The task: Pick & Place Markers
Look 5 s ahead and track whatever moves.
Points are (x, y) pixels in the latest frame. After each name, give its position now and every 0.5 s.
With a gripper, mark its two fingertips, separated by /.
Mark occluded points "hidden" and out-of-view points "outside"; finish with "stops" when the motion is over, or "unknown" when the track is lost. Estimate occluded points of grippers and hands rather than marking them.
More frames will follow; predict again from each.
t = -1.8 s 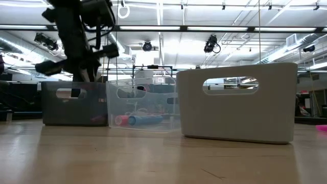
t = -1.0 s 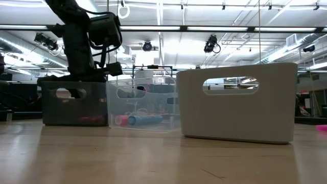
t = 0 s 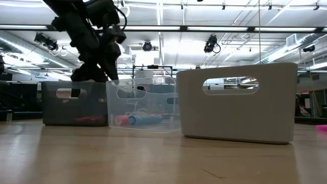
robot's left gripper: (113, 89)/(118, 84) (126, 61)/(126, 54) outside outside outside outside outside outside outside outside outside

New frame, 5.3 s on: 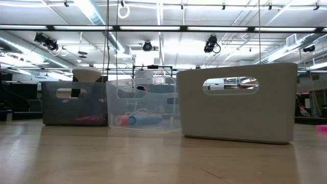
yellow pen: hidden hidden (323, 18) (309, 14) hidden hidden hidden hidden hidden hidden hidden
robot's right gripper: outside outside outside (300, 15)/(299, 15) outside outside outside outside outside outside outside

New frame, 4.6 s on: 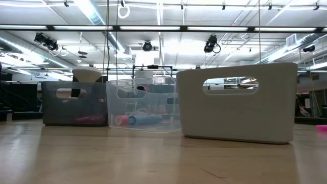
yellow pen: hidden hidden hidden hidden (60, 51) (74, 64) (82, 85) (80, 98) (78, 107) (73, 119) (73, 119)
robot's left gripper: outside outside outside (82, 33)/(83, 32) (47, 50)/(49, 50) (83, 70)/(84, 70) (84, 85)/(86, 85) (88, 99)/(89, 100) (87, 112)/(89, 112) (82, 111)/(92, 112) (96, 95)/(105, 95)
robot's right gripper: outside outside outside outside outside outside outside outside outside/(176, 1) outside outside

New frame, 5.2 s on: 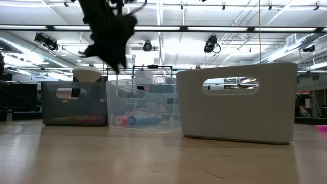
robot's left gripper: (118, 75)/(124, 72) (125, 4)/outside outside outside (71, 6)/outside (71, 23)/(61, 13) (70, 36)/(60, 27) (71, 35)/(61, 26) (71, 32)/(61, 23) stops
robot's right gripper: outside outside outside outside outside outside outside outside outside/(182, 13) (233, 45)/(218, 51) (234, 63)/(221, 65)

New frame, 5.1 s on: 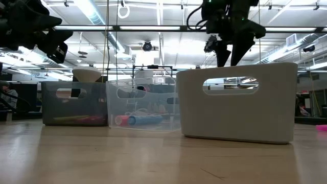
robot's right gripper: (232, 66)/(220, 69) (222, 75)/(213, 77) (219, 89)/(208, 91) (222, 105)/(211, 106) (225, 118)/(212, 117) (226, 122)/(215, 121) (221, 122)/(218, 122) (223, 117)/(222, 117) (238, 99)/(236, 99) (234, 76)/(232, 77) (237, 66)/(234, 67)

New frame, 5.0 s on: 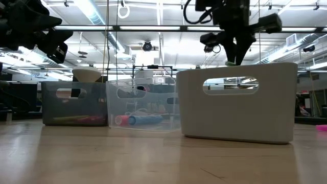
pale green marker: (232, 65) (236, 70) (240, 75) (243, 80) hidden hidden hidden hidden hidden hidden hidden
robot's right gripper: (237, 66)/(234, 67) (253, 64)/(250, 64) (247, 53)/(243, 53) (250, 89)/(246, 89) (257, 118)/(253, 117) (264, 118)/(242, 116) (258, 105)/(234, 103) (260, 72)/(244, 75) (309, 76)/(304, 82) outside outside

